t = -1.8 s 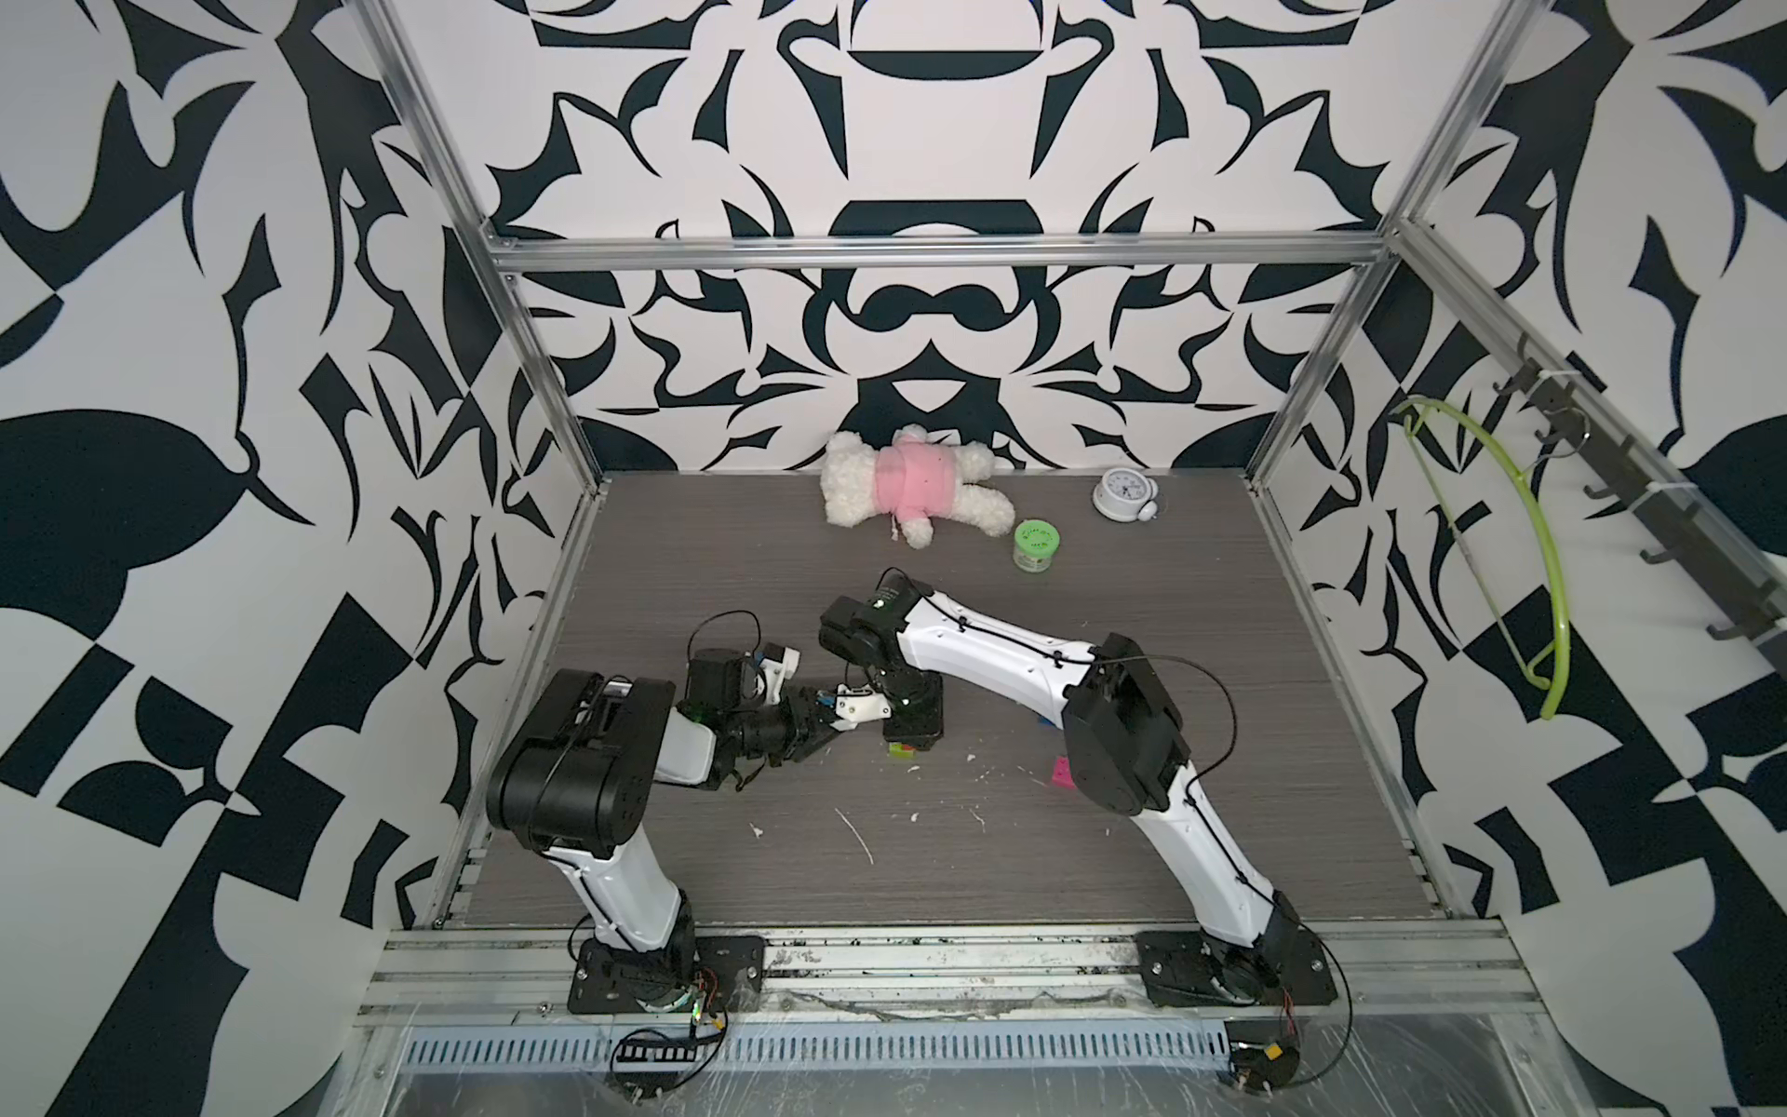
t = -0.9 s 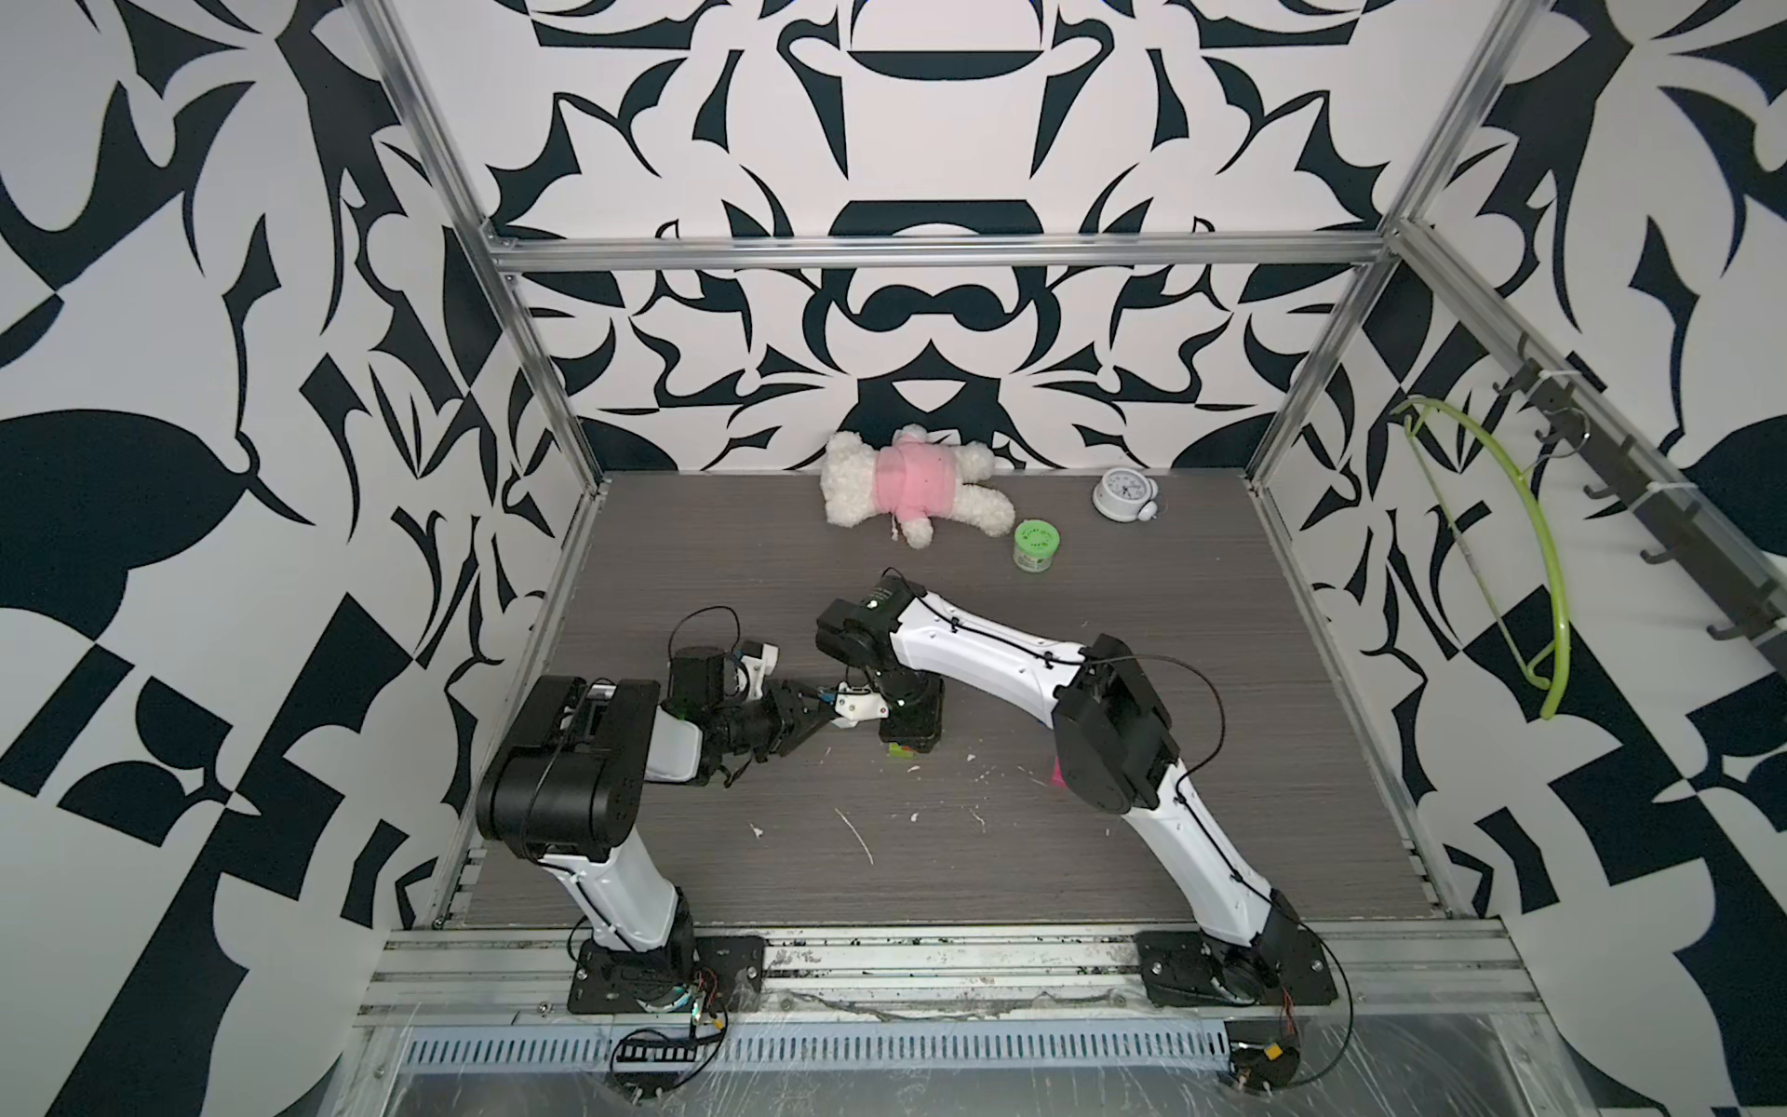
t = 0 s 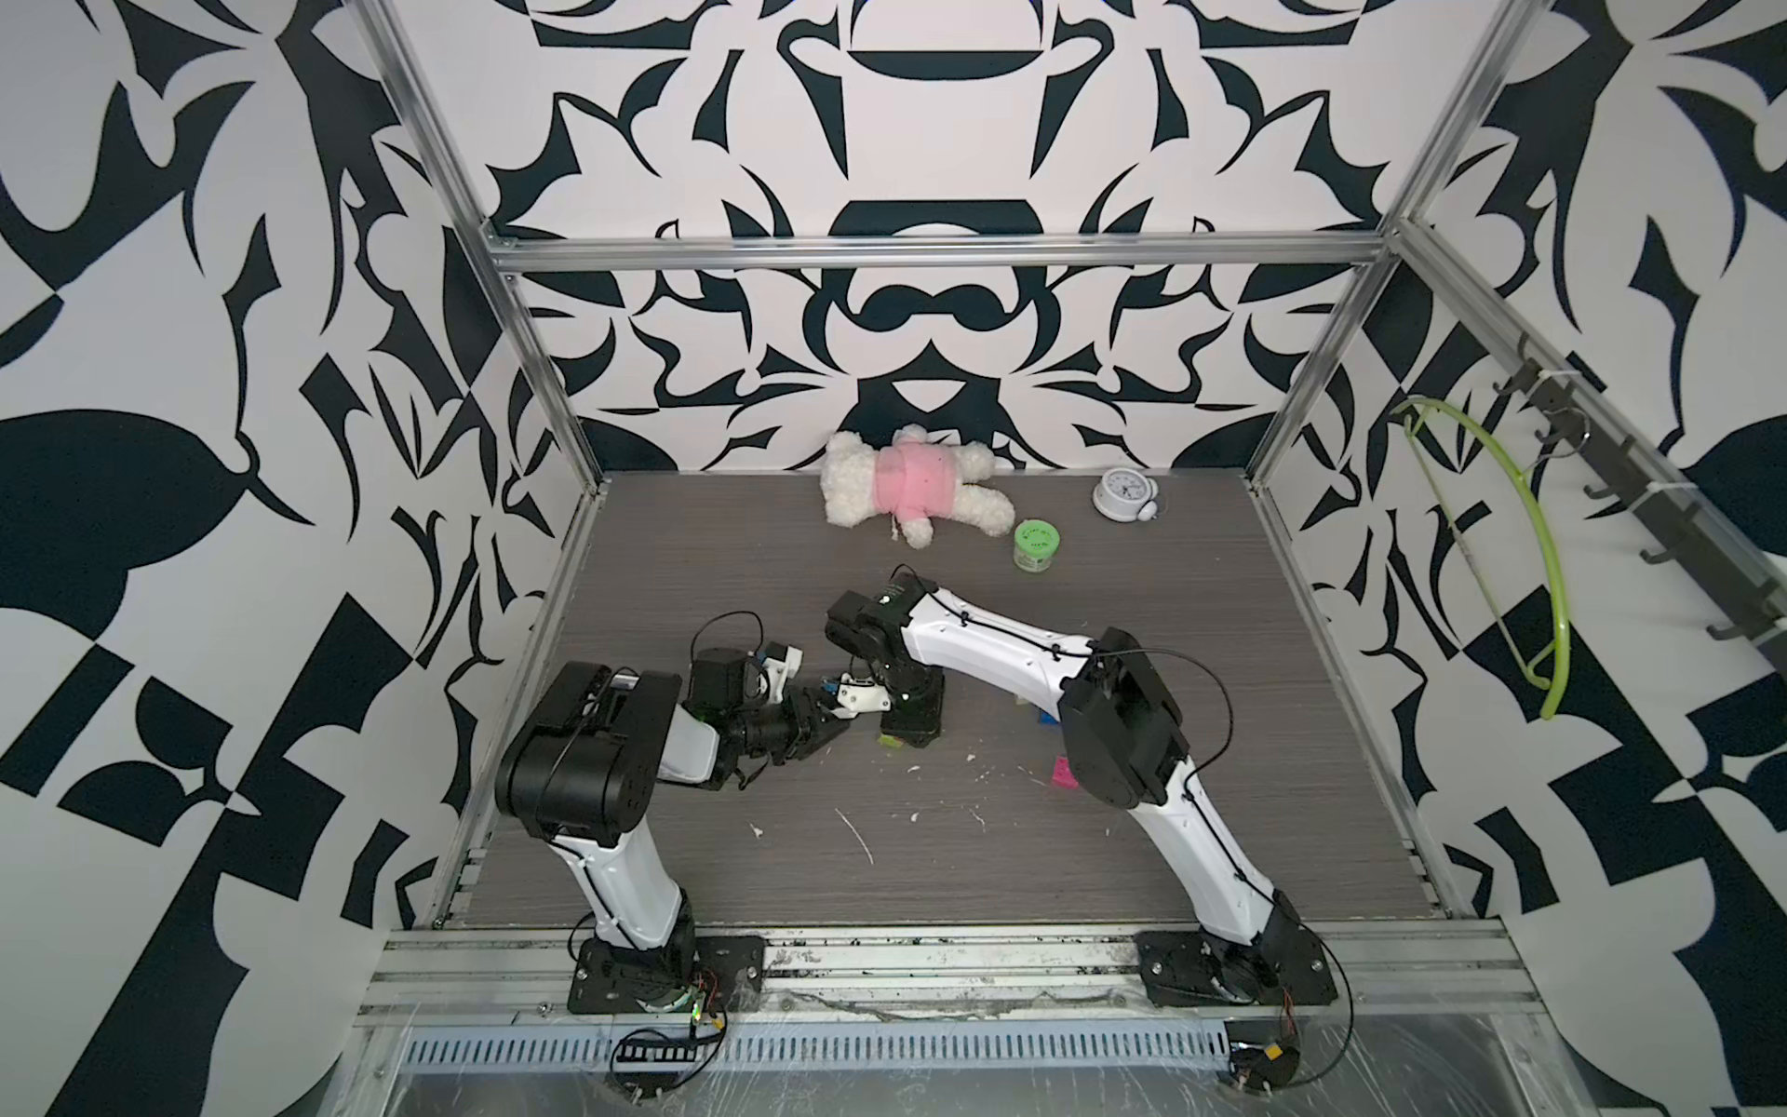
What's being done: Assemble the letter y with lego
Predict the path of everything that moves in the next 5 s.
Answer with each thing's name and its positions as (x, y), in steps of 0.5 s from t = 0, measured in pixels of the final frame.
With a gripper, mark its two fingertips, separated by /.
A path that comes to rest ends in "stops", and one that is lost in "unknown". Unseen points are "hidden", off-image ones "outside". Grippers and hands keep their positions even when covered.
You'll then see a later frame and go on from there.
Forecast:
left gripper: (854, 723)/(852, 707) (868, 720)/(866, 707) (876, 718)/(874, 704) (872, 718)/(874, 706) (871, 718)/(874, 707) (871, 718)/(874, 707) (875, 717)/(877, 705) (879, 715)/(882, 704) (888, 715)/(894, 705) (899, 715)/(908, 706) (907, 714)/(918, 706)
right gripper: (913, 746)/(916, 726) (919, 740)/(921, 720) (920, 729)/(926, 710) (944, 736)/(952, 716) (947, 738)/(957, 719) (944, 740)/(955, 720) (938, 733)/(949, 714) (931, 725)/(942, 705) (946, 718)/(951, 699) (967, 712)/(964, 694) (983, 707)/(974, 690)

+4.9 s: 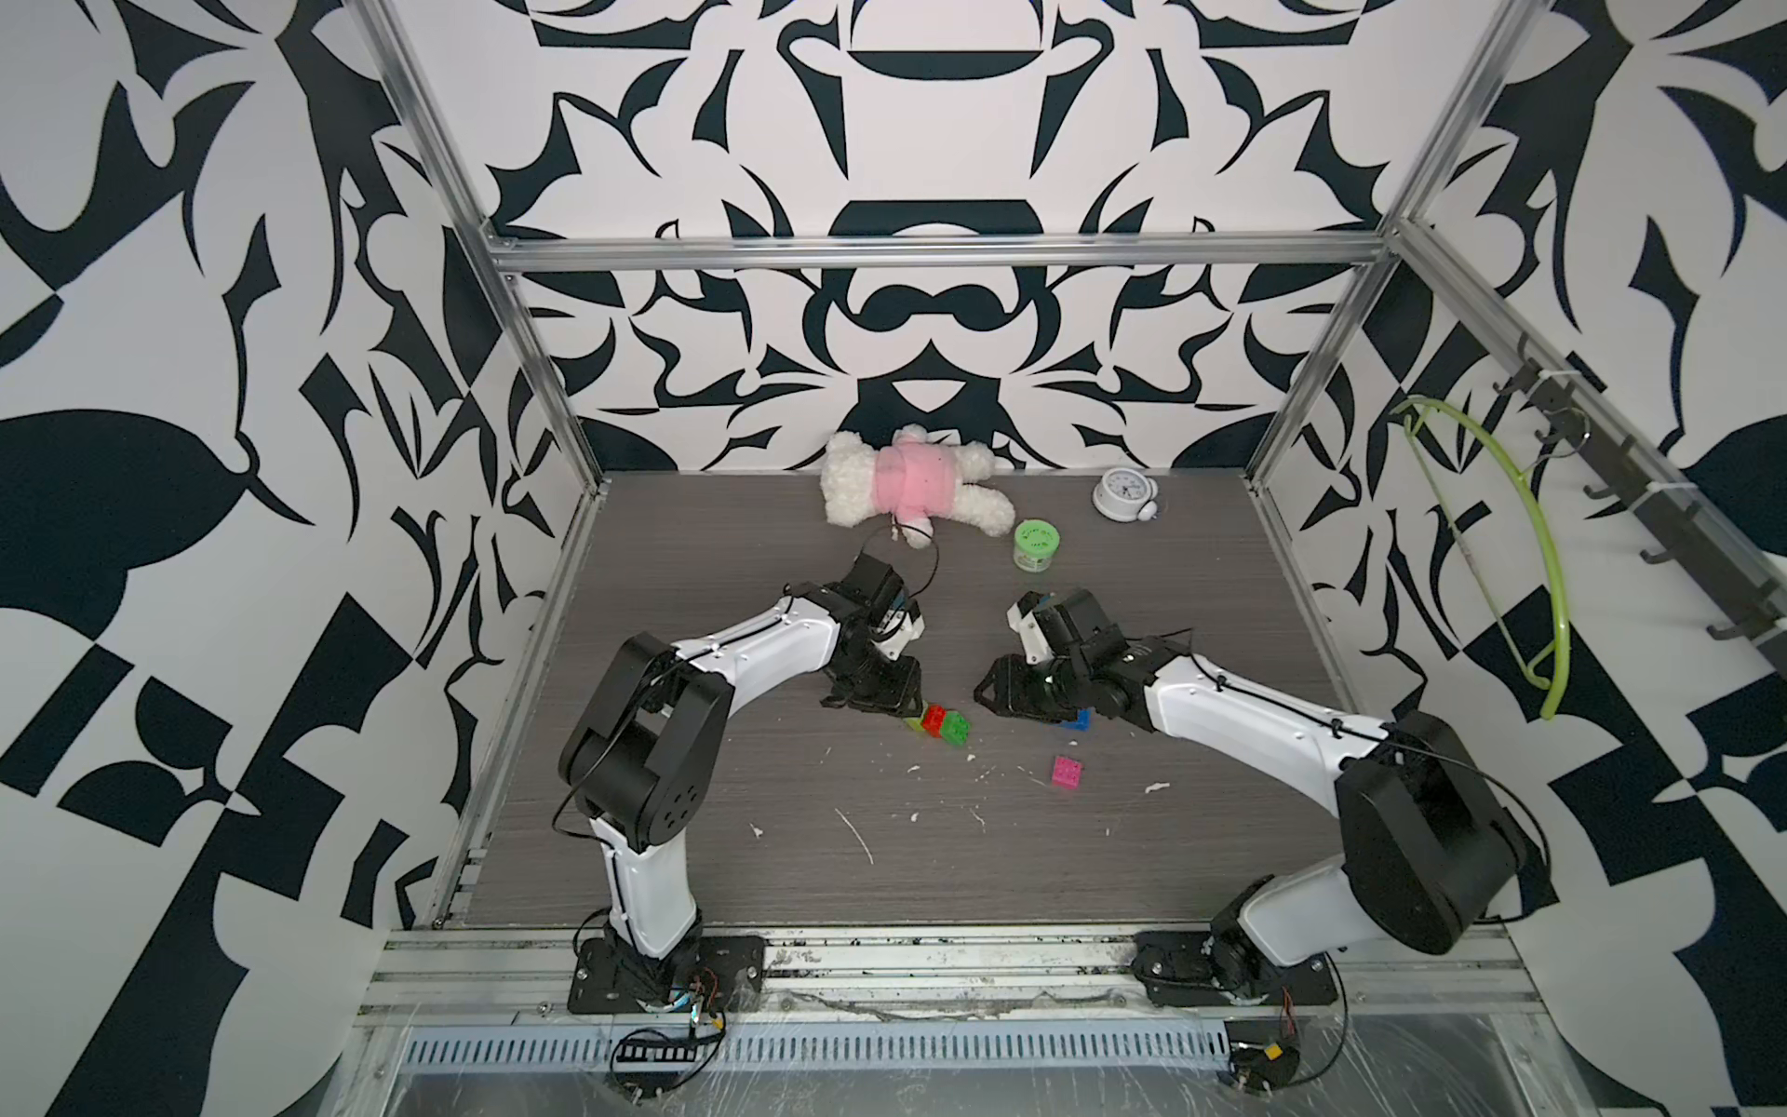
right gripper: (983, 707)/(974, 690) (983, 708)/(973, 691) (983, 709)/(972, 693) (977, 715)/(963, 698) (969, 718)/(947, 698) (963, 721)/(938, 698) stops

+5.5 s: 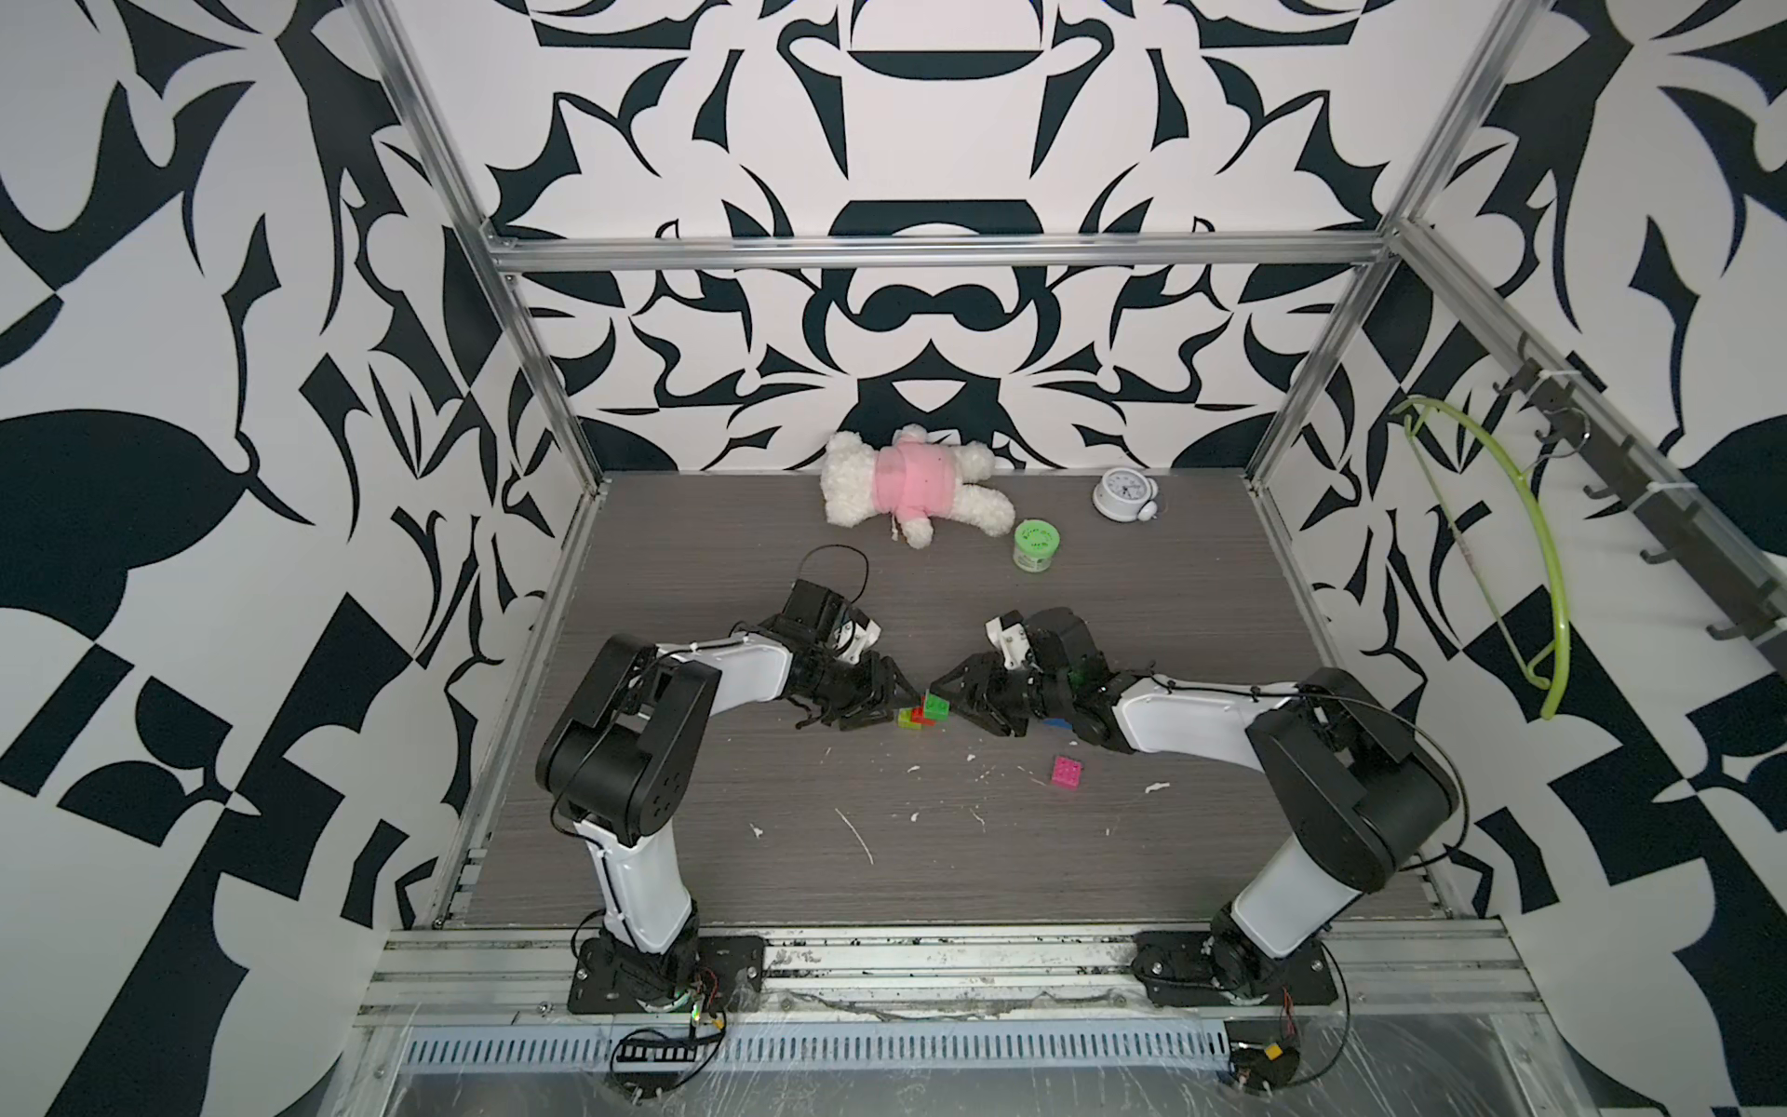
right gripper: (955, 712)/(930, 687) (957, 710)/(932, 687) (965, 705)/(953, 685) (984, 693)/(1003, 679) (1002, 681)/(1053, 673) (1007, 684)/(1051, 677) (1013, 686)/(1050, 681) (1015, 689)/(1046, 683) (1031, 705)/(1053, 693) (1040, 717)/(1052, 698) (1042, 716)/(1048, 697)

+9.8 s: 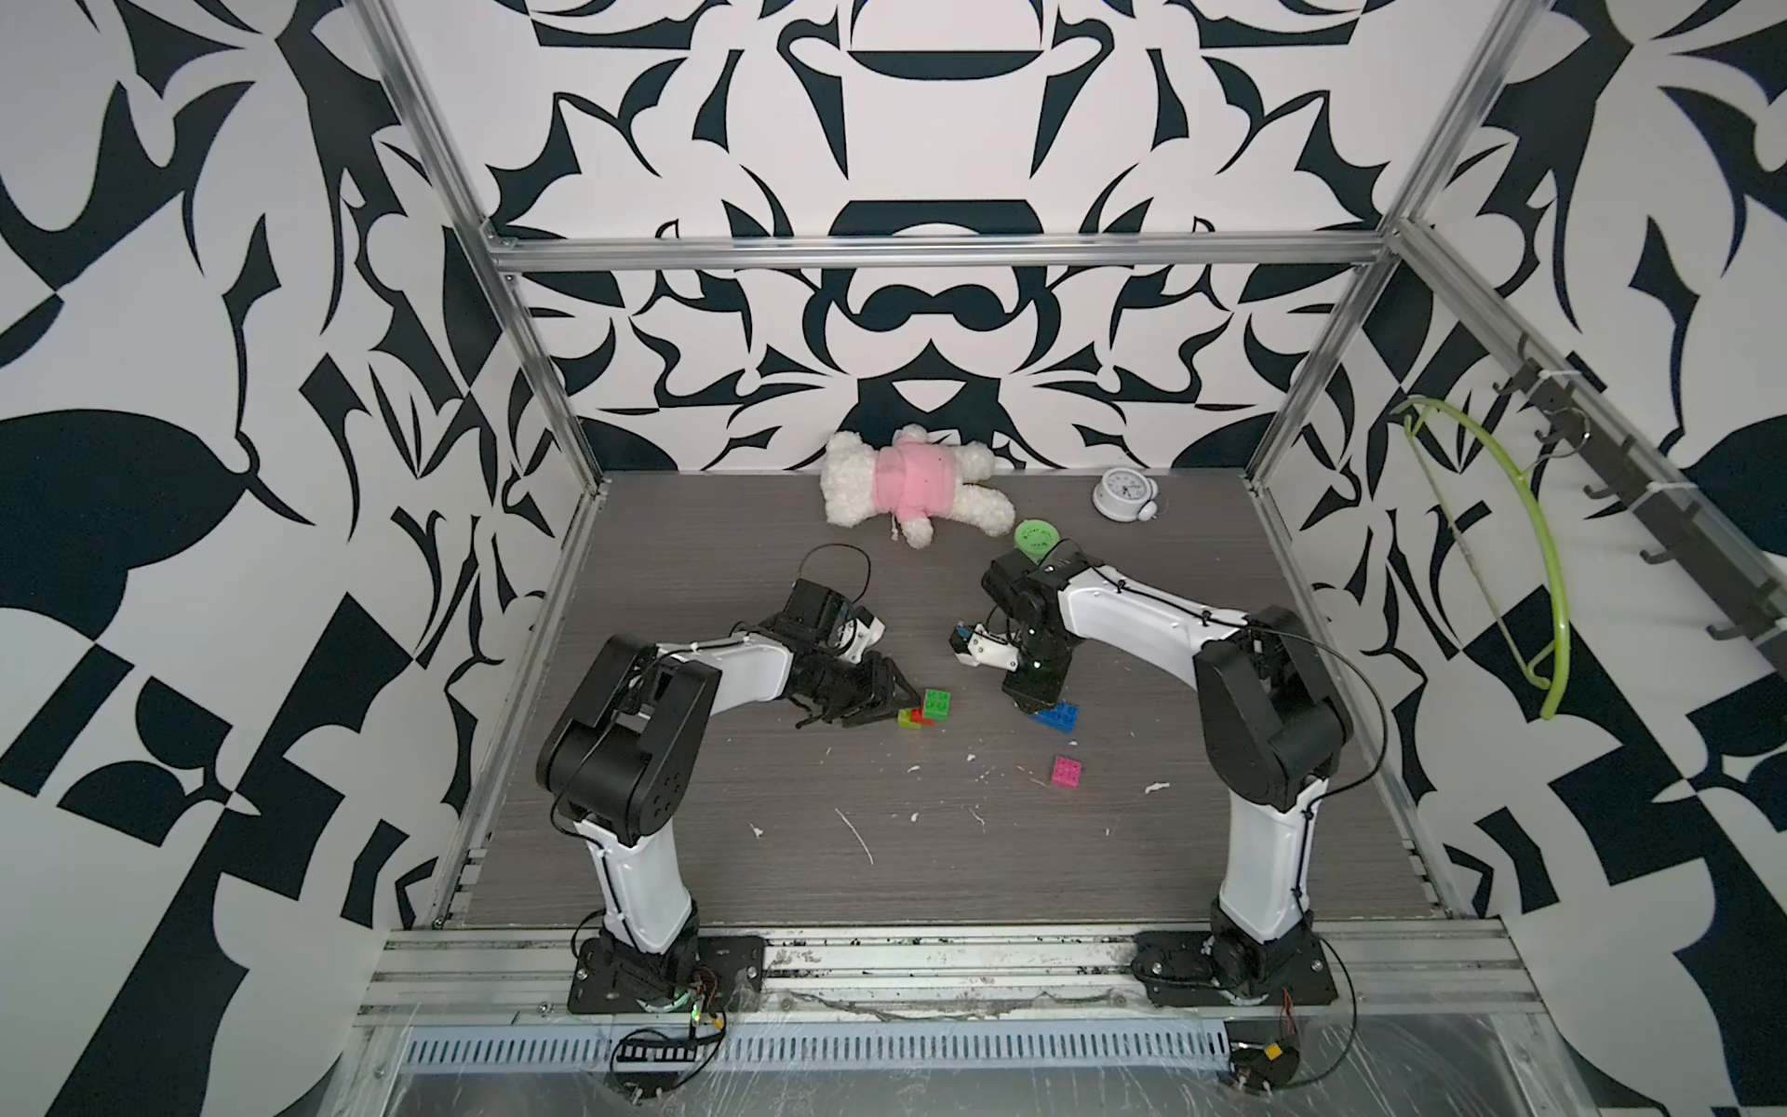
right gripper: (1025, 712)/(1036, 693) (1025, 713)/(1037, 694) (1025, 714)/(1038, 694) (1025, 718)/(1041, 698) (1027, 681)/(1049, 669) (1064, 759)/(1128, 764) (1043, 770)/(1102, 776) (1044, 773)/(1091, 776) stops

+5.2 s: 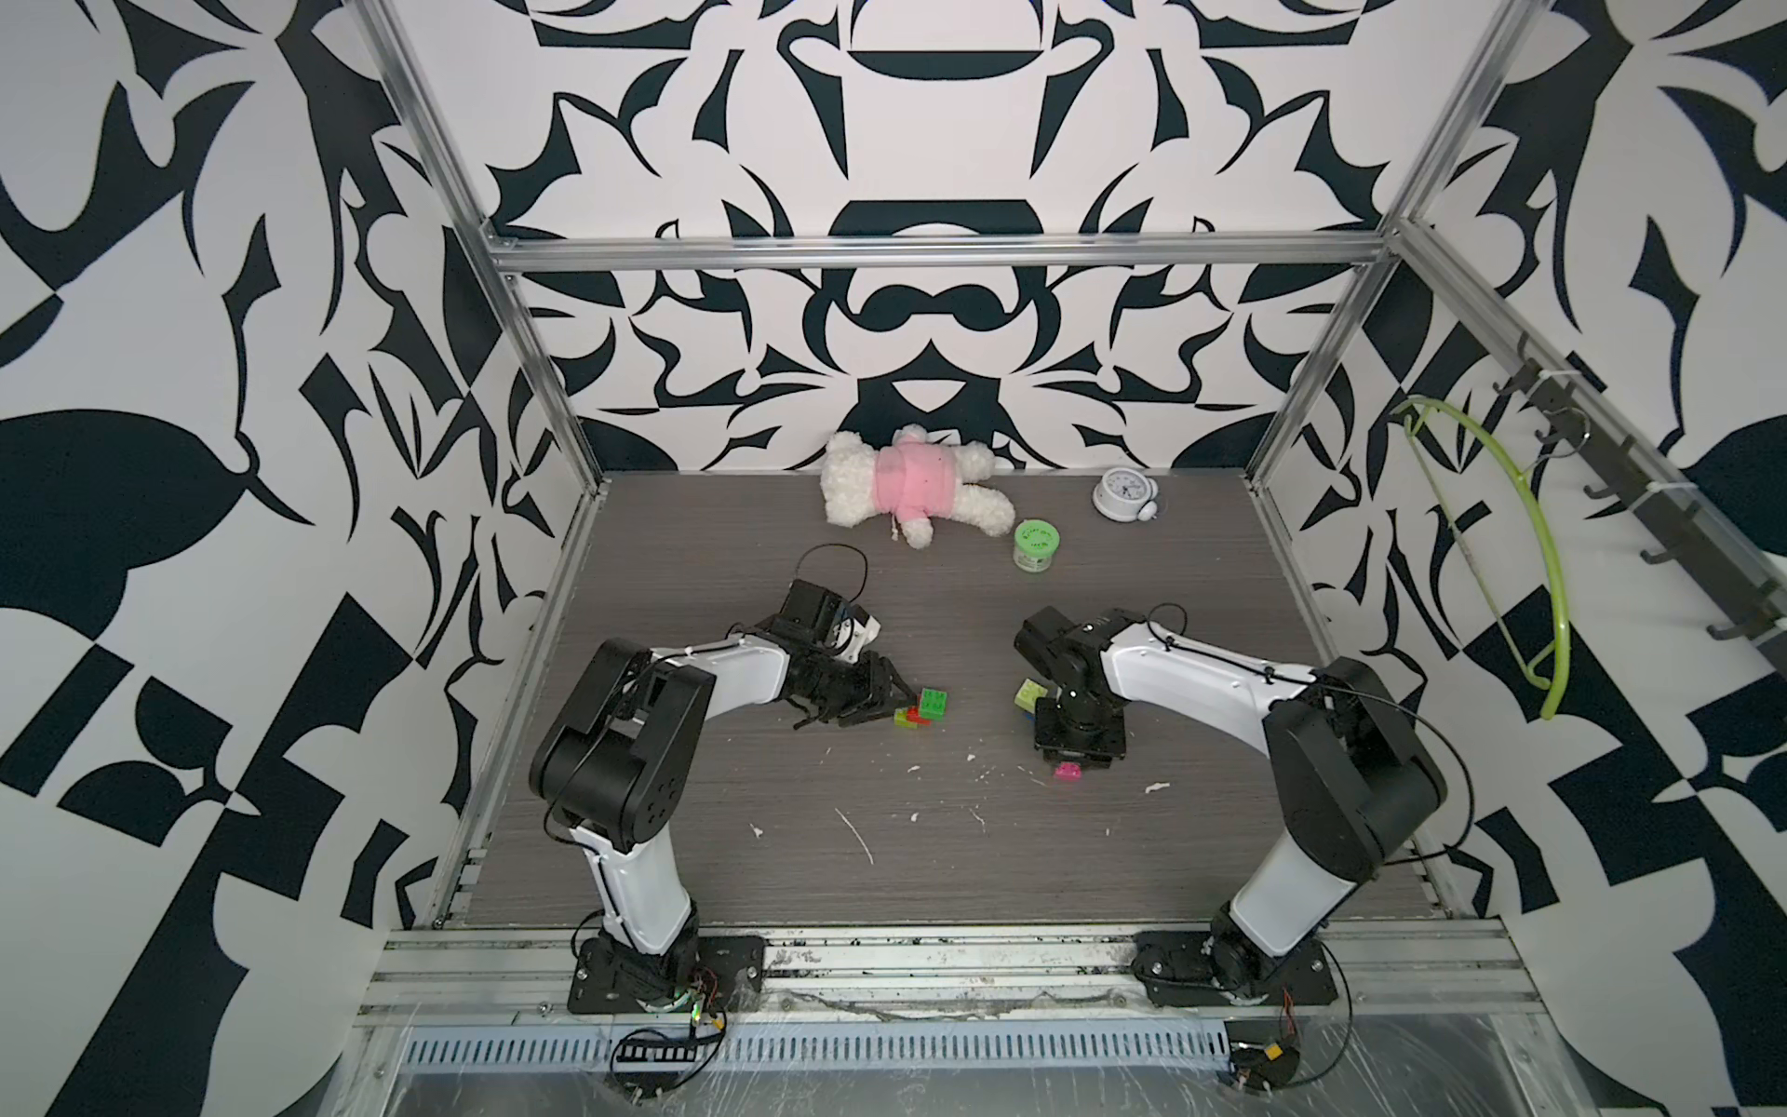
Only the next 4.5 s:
right gripper: (1053, 762)/(1086, 765) (1053, 764)/(1086, 767) (1052, 761)/(1085, 761) (1058, 745)/(1084, 737) (1070, 733)/(1085, 716) stops

